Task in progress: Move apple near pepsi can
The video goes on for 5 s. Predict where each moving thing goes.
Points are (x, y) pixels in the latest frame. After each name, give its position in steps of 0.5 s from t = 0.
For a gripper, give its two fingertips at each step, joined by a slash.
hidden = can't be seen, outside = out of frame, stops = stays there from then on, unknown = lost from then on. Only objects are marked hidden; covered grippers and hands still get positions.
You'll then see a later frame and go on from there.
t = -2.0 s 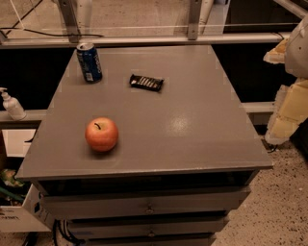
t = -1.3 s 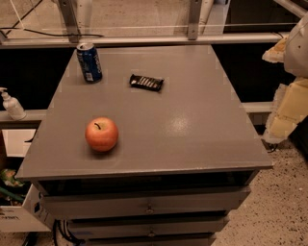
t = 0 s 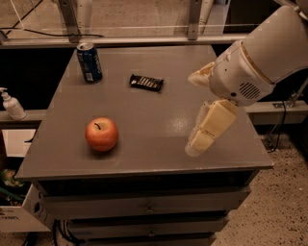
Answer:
red apple: (102, 135) (102, 135) (102, 135) (102, 135) (102, 135) (102, 135) (102, 135) (103, 132) (108, 119) (109, 91) (105, 73)
robot gripper: (190, 152)/(190, 79) (189, 152)/(190, 79) (170, 154)/(174, 85) (143, 148)/(150, 83) (119, 143)/(128, 80) (103, 155)/(114, 91) (91, 158)/(102, 106) (91, 149)/(100, 112) (95, 132)/(103, 101) (96, 104)/(105, 74) (91, 84)/(101, 56)

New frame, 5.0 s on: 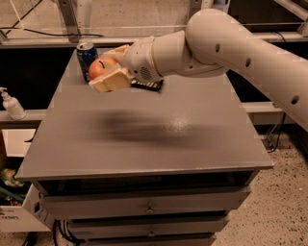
red apple: (105, 73) (105, 71) (105, 68) (105, 66) (104, 67) (104, 67) (104, 72) (105, 74) stops
robot gripper: (91, 84)/(101, 56) (91, 80)/(102, 54) (91, 76)/(103, 53) (91, 73)/(103, 52) (91, 74)/(103, 53) (91, 74)/(103, 54) (92, 77)/(105, 58) (92, 79)/(106, 60) (92, 80)/(106, 61) (92, 82)/(110, 59) (90, 89)/(120, 53)

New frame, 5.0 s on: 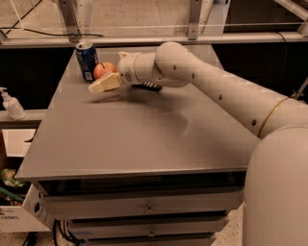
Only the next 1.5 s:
robot gripper: (90, 89)/(120, 53) (99, 93)/(131, 51) (107, 97)/(141, 49) (112, 99)/(149, 48)

